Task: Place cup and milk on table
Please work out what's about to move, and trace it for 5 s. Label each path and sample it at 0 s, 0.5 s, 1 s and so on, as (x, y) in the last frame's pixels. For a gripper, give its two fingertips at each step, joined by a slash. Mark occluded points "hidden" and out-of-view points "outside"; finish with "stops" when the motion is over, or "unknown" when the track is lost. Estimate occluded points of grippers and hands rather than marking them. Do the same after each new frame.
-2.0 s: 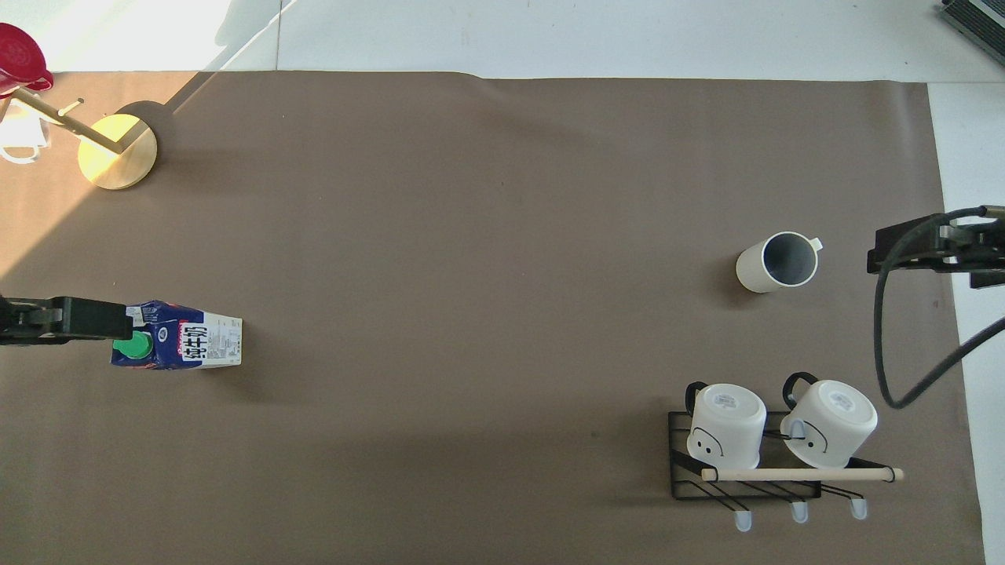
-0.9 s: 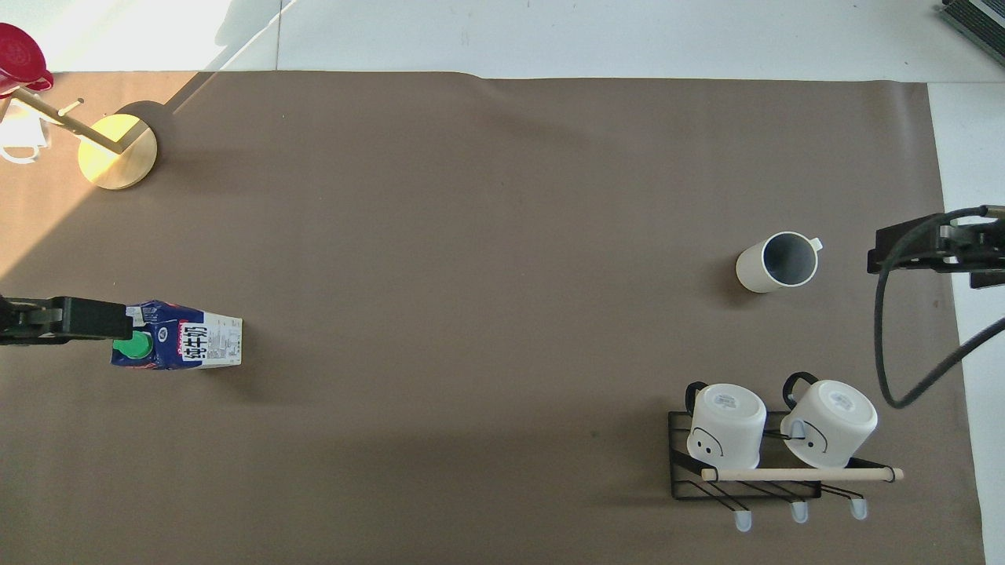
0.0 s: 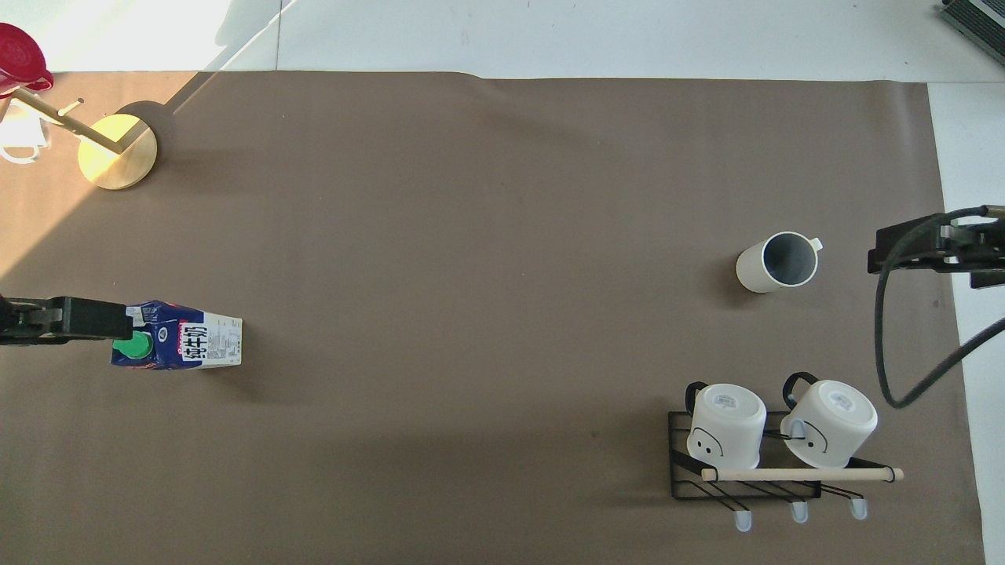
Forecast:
robot's right gripper: (974, 275)/(876, 262) (974, 275)/(876, 262) (974, 275)/(876, 262) (974, 275)/(876, 262) (972, 254)/(876, 240) (935, 234)/(847, 221) (854, 221)/(781, 210) (802, 237)/(740, 228) (787, 257)/(730, 253) (779, 265)/(731, 262) (756, 263)/(750, 262)

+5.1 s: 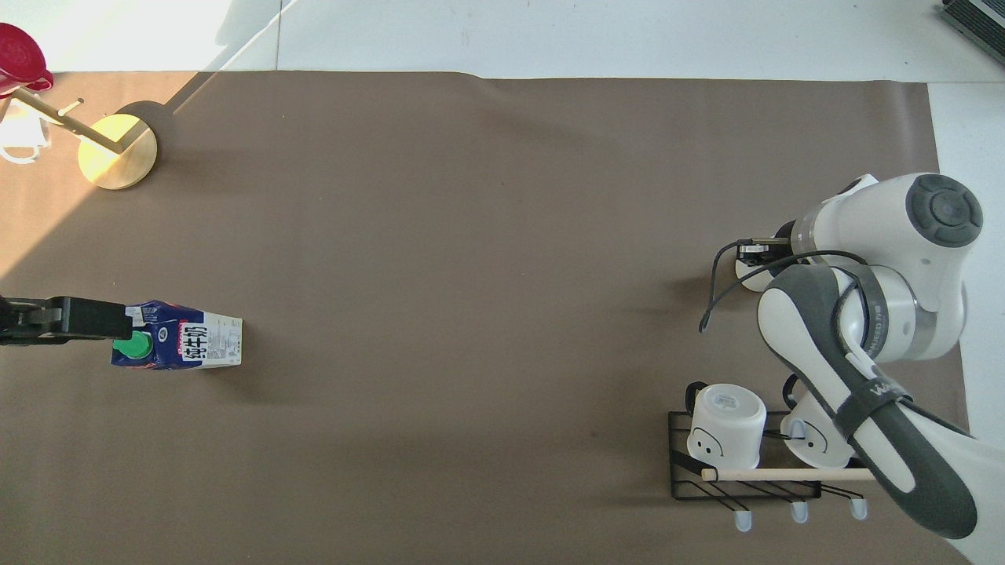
white mug with dark interior: (777, 262) (751, 247) (645, 256) hidden hidden hidden hidden (444, 326) stops
robot's left gripper: (119, 328)/(25, 335) (118, 328)/(25, 335) (112, 327)/(19, 336) (104, 327)/(11, 337) (108, 334)/(16, 344) (110, 338)/(18, 347) (115, 347)/(24, 356) (118, 350)/(36, 354) (159, 359)/(86, 358) (175, 358)/(106, 353) (184, 356)/(118, 349)
robot's right gripper: (755, 260)/(752, 260) (732, 239)/(729, 239) (616, 249)/(613, 248) (500, 275)/(498, 274) (447, 286)/(445, 284) (425, 313)/(423, 312) (437, 318)/(413, 303) (467, 292)/(416, 257) (611, 246)/(546, 210) (793, 218)/(714, 190) (931, 208)/(844, 190)

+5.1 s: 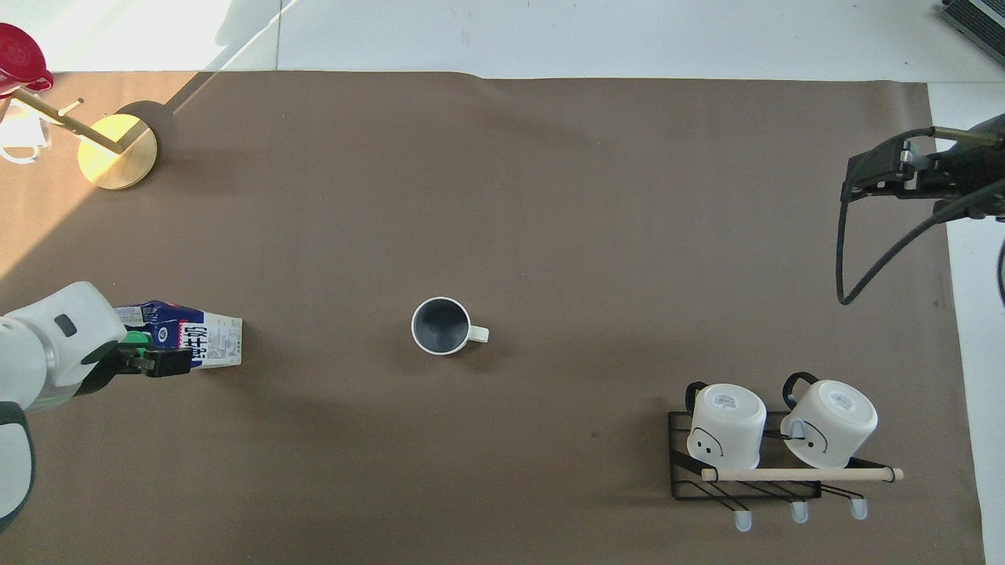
blue milk carton: (177, 336) (178, 336) (175, 328) (193, 312) (266, 306) (329, 314) (354, 322) (363, 326) stops
robot's left gripper: (185, 356)/(119, 349) (182, 352)/(131, 344) (171, 344)/(137, 339) (172, 315)/(135, 313) (265, 303)/(228, 305) (336, 313)/(301, 316) (357, 323)/(323, 327) (374, 325)/(319, 332) (353, 311)/(282, 321) (231, 297)/(149, 302) (128, 298)/(38, 303)
robot's right gripper: (936, 210)/(848, 192) (944, 209)/(854, 191) (943, 208)/(853, 192) (942, 208)/(852, 192) (942, 208)/(852, 192) (947, 223)/(856, 207) (956, 244)/(862, 228) stops

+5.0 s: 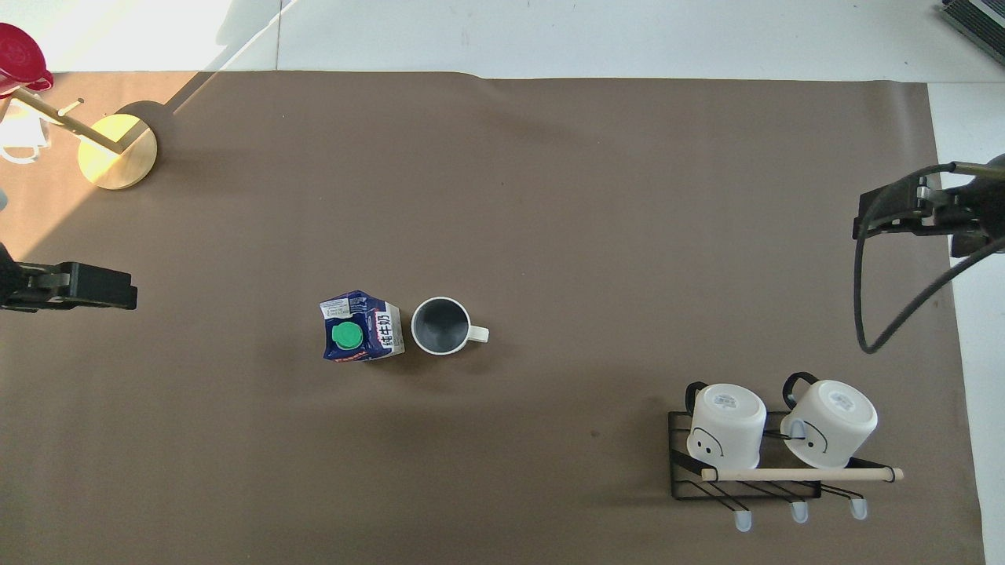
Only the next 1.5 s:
robot's left gripper: (128, 298)/(37, 303) (110, 316)/(20, 316) stops

